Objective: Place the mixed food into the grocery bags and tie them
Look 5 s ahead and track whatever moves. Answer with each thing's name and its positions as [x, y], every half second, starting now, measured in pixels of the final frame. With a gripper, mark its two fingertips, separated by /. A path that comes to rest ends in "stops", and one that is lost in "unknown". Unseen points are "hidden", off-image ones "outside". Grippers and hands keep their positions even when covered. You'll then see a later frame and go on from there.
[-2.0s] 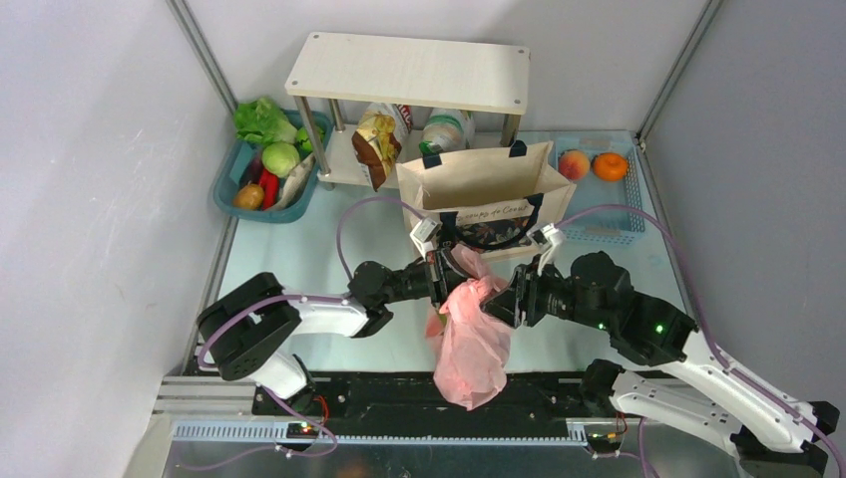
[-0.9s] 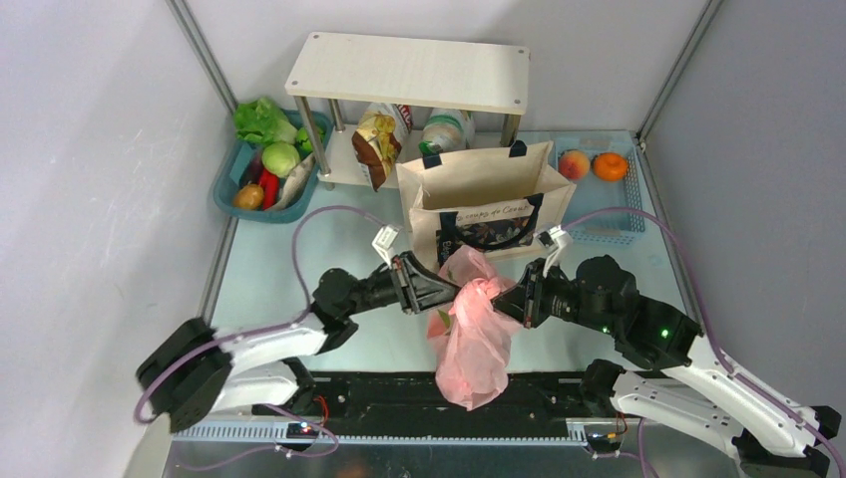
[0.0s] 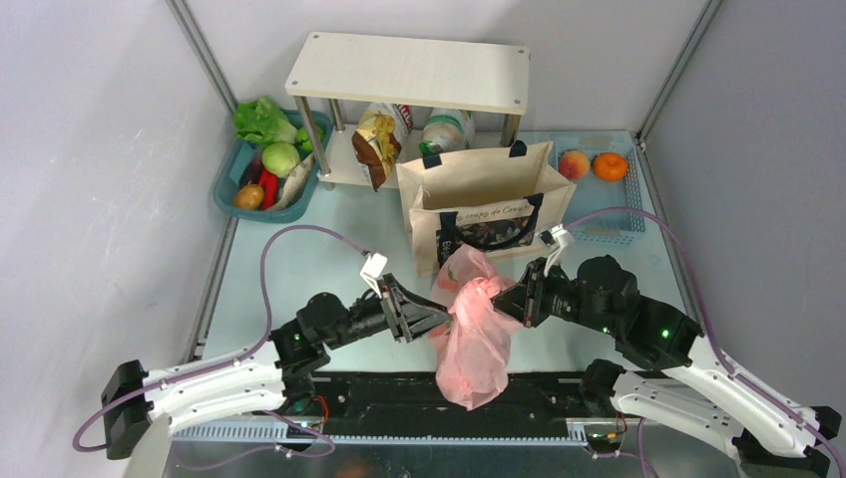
robot's left gripper: [446, 308]/[451, 314] [450, 302]/[454, 310] [448, 302]/[451, 310] [459, 306]/[463, 314] [453, 301]/[456, 309] [454, 302]/[457, 309] [448, 301]/[453, 309] [447, 305]/[452, 313] [452, 307]/[457, 315] [455, 304]/[460, 313] [464, 305]/[465, 306]

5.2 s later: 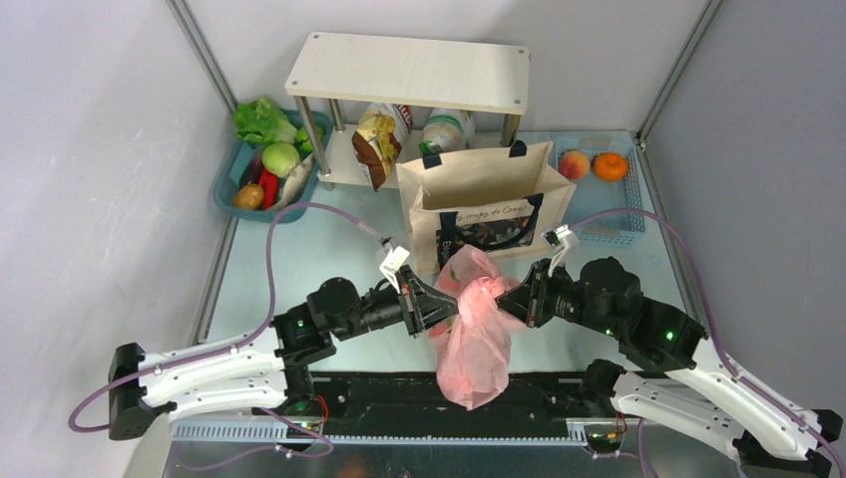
pink plastic bag: [472, 330] [482, 328] [487, 324] [487, 323] [484, 325] [485, 327] [482, 323] [486, 314] [491, 315] [482, 317] [481, 317]
robot's left gripper: [464, 305]/[464, 305] [454, 298]/[454, 298] [447, 294]/[447, 294] [436, 297]/[436, 297] [422, 304]/[422, 304] [430, 310]/[430, 310] [421, 300]/[421, 300] [384, 299]/[384, 299] [387, 290]/[401, 288] [416, 311]/[433, 295] [444, 305]/[456, 287]
robot's right gripper: [494, 299]/[494, 299] [523, 293]/[523, 293] [535, 280]/[535, 280] [571, 275]/[571, 275] [579, 266]/[609, 288] [555, 263]/[579, 290] [537, 278]/[537, 278] [565, 292]/[565, 292] [563, 287]/[563, 287] [547, 284]/[547, 284] [543, 284]/[543, 284]

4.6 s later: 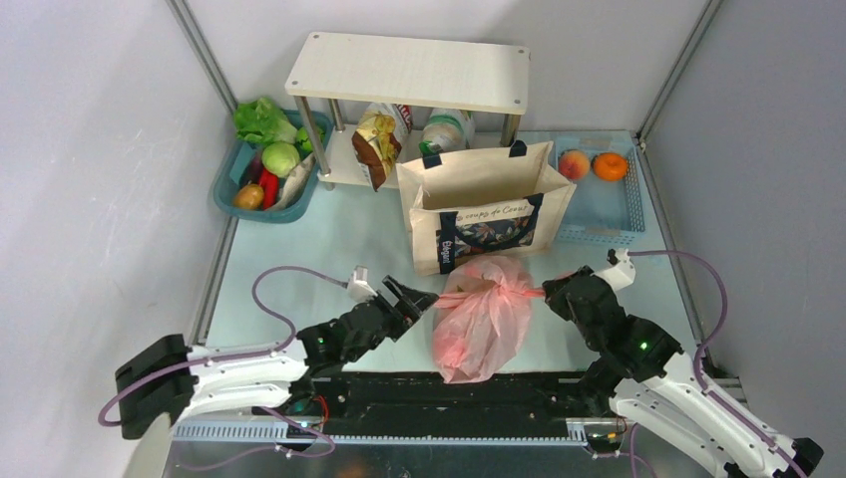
pink plastic bag: [482, 317] [481, 317] [479, 318] [478, 317] [477, 315] [475, 304] [481, 256] [484, 198] [473, 161] [476, 182] [478, 190]
robot's left gripper: [419, 313]/[436, 295] [449, 301]/[458, 286] [452, 274]/[452, 274] [456, 271]/[456, 271] [418, 281]/[418, 281] [429, 263]/[429, 263] [456, 204]/[456, 204] [467, 100]/[467, 100] [478, 76]/[478, 76] [481, 122]/[481, 122] [460, 160]/[473, 168]
robot's right gripper: [546, 284]/[546, 284] [542, 284]/[542, 284] [539, 285]/[539, 285] [540, 272]/[540, 272] [537, 287]/[537, 287] [525, 266]/[525, 266] [512, 211]/[512, 211] [524, 129]/[524, 129] [519, 98]/[519, 98] [486, 146]/[486, 146] [464, 157]/[472, 154]

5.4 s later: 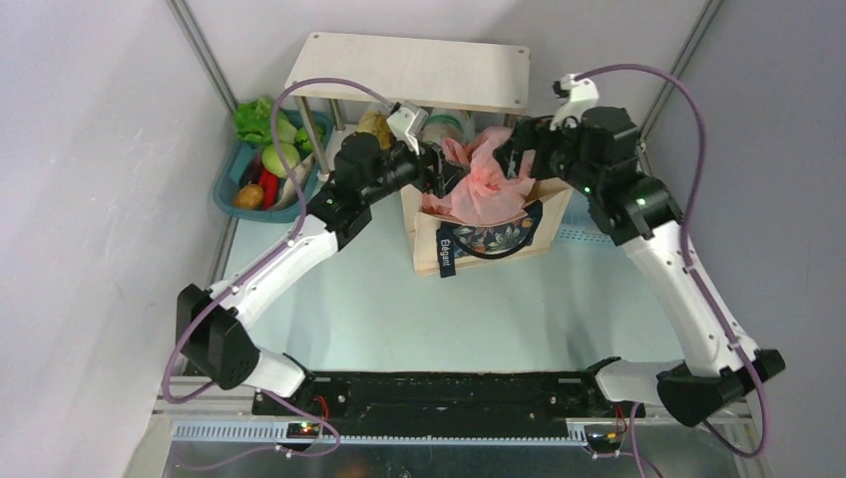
pink plastic bag: [484, 185] [486, 186] [486, 193] [486, 201] [484, 217] [483, 232] [480, 248] [470, 278] [465, 293] [476, 276] [477, 267]
beige canvas tote bag: [484, 213] [484, 212] [483, 211] [482, 211] [481, 223] [479, 235] [476, 249] [467, 288] [464, 307] [476, 288] [477, 270]
robot's left gripper: [444, 152]/[468, 168] [463, 158]/[491, 180] [479, 177]/[493, 187] [477, 193]/[494, 203] [469, 219]/[490, 232] [406, 185]/[443, 200] [412, 220]/[416, 220] [399, 262]/[399, 262] [405, 296]/[405, 296] [416, 253]/[416, 253] [413, 245]/[413, 245]
robot's right gripper: [495, 151]/[533, 145] [544, 170]/[578, 173] [554, 189]/[570, 190] [557, 183]/[558, 183] [545, 223]/[545, 223] [540, 261]/[541, 261] [545, 269]/[545, 269] [524, 326]/[524, 326] [521, 351]/[538, 351] [522, 292]/[550, 294] [536, 249]/[570, 254]

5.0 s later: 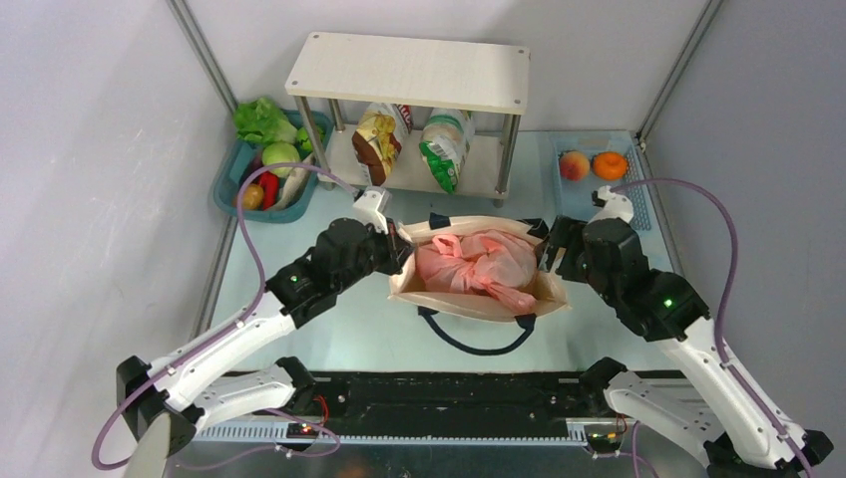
pink plastic bag: [477, 267] [475, 262] [510, 254] [509, 251] stops
beige canvas tote bag: [477, 271] [476, 260] [508, 254] stops
brown and yellow chip bag: [381, 140] [381, 140] [381, 140] [381, 140] [382, 141] [374, 149] [350, 170] [385, 159] [465, 164] [510, 198] [521, 220]
robot's left gripper: [413, 245]/[413, 245] [402, 238]/[405, 238] [338, 181]/[370, 171] [330, 164]/[360, 150] [360, 134]/[367, 132] [361, 145]/[361, 145] [346, 135]/[346, 135] [368, 118]/[368, 118] [457, 122]/[457, 122] [530, 155]/[530, 155] [492, 180]/[492, 180]
robot's right gripper: [537, 248]/[571, 254] [557, 253]/[559, 254] [590, 249]/[590, 249] [581, 249]/[581, 249] [579, 249]/[579, 249] [573, 249]/[573, 249] [556, 235]/[575, 239] [552, 210]/[589, 205] [552, 157]/[578, 166] [604, 167]/[636, 185] [568, 187]/[608, 196]

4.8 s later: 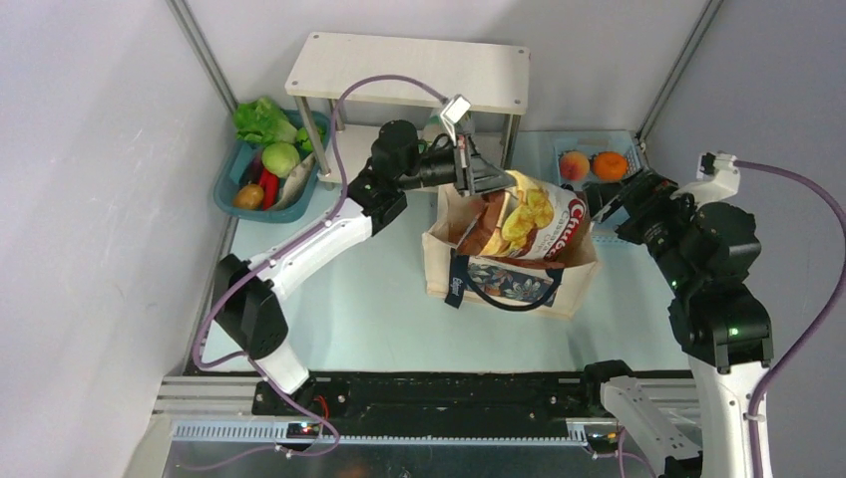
brown and yellow chip bag: [525, 221] [514, 219] [514, 230] [510, 226] [507, 226] [504, 227] stops
robot's left gripper: [515, 179]/[515, 179] [476, 181]/[485, 184] [421, 178]/[447, 186] [435, 217]/[450, 221] [436, 226]/[436, 226] [430, 225]/[430, 225] [429, 198]/[435, 199] [434, 203]/[439, 204] [422, 196]/[432, 197] [391, 198]/[419, 202] [436, 222]/[440, 222]
robot's right gripper: [587, 182]/[624, 197] [512, 210]/[551, 205] [479, 214]/[515, 208] [473, 214]/[509, 209] [482, 204]/[510, 201] [470, 242]/[495, 235] [473, 184]/[480, 183] [466, 223]/[475, 220] [469, 231]/[480, 229] [539, 204]/[578, 205] [574, 239]/[581, 240]

